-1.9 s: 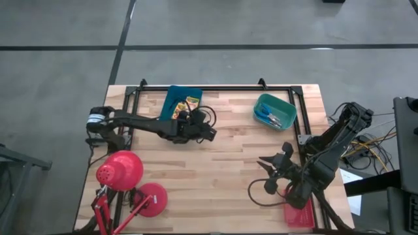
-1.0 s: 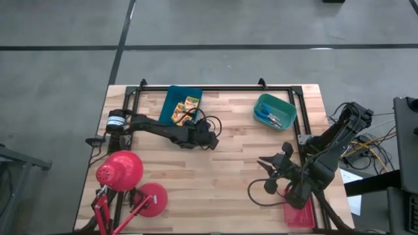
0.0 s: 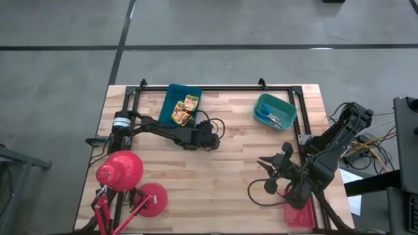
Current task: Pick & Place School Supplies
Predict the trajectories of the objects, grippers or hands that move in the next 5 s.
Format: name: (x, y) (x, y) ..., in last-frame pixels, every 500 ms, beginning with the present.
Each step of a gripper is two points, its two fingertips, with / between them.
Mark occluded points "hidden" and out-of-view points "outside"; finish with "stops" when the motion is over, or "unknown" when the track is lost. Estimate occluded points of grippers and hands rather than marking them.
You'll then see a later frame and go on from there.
robot's left gripper: (205, 127)/(211, 131) (211, 132)/(217, 135) (204, 130)/(210, 133) (205, 132)/(210, 134) (206, 140)/(211, 142) (206, 134)/(211, 136) stops

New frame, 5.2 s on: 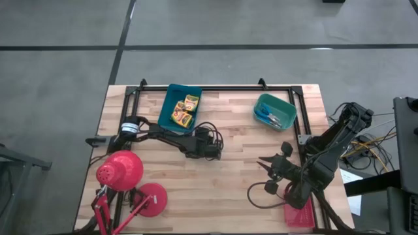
purple eraser: hidden hidden hidden hidden (231, 149) (233, 156) (235, 162) (236, 164) stops
robot's left gripper: (205, 135)/(210, 136) (206, 135)/(209, 136) (210, 134)/(212, 135) (220, 136)/(223, 138) (227, 145)/(228, 148) (233, 157)/(234, 160) (229, 158)/(230, 162) (233, 161)/(233, 165) (236, 163)/(236, 167) stops
robot's right gripper: (257, 161)/(259, 158) (257, 161)/(259, 158) (257, 161)/(259, 158) (257, 161)/(259, 158) (257, 161)/(259, 158) (257, 162)/(258, 159) (257, 162)/(258, 159) (257, 162)/(258, 159) (256, 162)/(257, 158) (252, 166)/(254, 162) (248, 163)/(252, 155)

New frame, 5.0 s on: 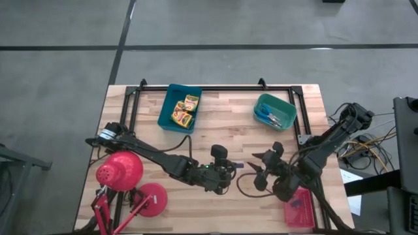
robot's right gripper: (248, 163)/(252, 155) (250, 159)/(254, 153) (256, 160)/(259, 155) (254, 170)/(255, 164) (255, 168)/(254, 162) (253, 160)/(253, 155) (245, 163)/(245, 158) (244, 160)/(245, 154) (241, 162)/(242, 156) (239, 161)/(240, 158) (239, 161)/(239, 160)

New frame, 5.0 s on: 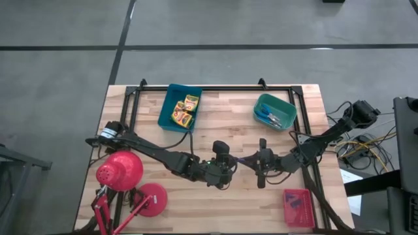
purple eraser: (239, 160) (239, 160) (239, 160) (239, 160) (239, 160) (239, 160) (239, 160) (239, 160) (240, 160) (251, 166) hidden
robot's left gripper: (237, 158)/(237, 161) (237, 158)/(237, 161) (237, 158)/(236, 161) (237, 157)/(236, 160) (237, 157)/(236, 160) (237, 157)/(236, 160) (237, 156)/(236, 161) (238, 154)/(235, 164) (234, 148)/(233, 157) (234, 156)/(231, 165) (233, 157)/(231, 165)
robot's right gripper: (239, 161)/(239, 160) (239, 161)/(239, 160) (239, 161)/(239, 160) (239, 160)/(239, 160) (239, 161)/(239, 160) (239, 161)/(239, 160) (239, 161)/(239, 160) (239, 160)/(239, 160) (239, 161)/(239, 160) (252, 166)/(252, 166) (281, 194)/(281, 194)

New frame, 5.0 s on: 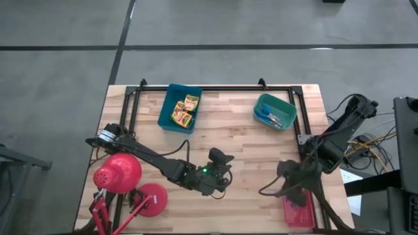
robot's right gripper: (281, 194)/(281, 194) (291, 203)/(291, 203) (300, 204)/(300, 203) (299, 200)/(299, 199) (296, 203)/(297, 203) (296, 203)/(296, 203) (292, 204)/(292, 203) stops

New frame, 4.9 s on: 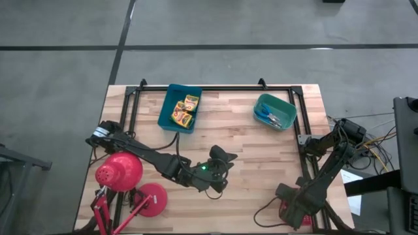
robot's right gripper: (292, 204)/(293, 202) (290, 199)/(294, 194) (286, 198)/(292, 189) (284, 192)/(289, 181) (265, 177)/(269, 166) (259, 183)/(260, 174) (247, 181)/(246, 177) (239, 167)/(238, 166) (241, 155)/(241, 154) (254, 150)/(254, 149) (260, 144)/(260, 142)

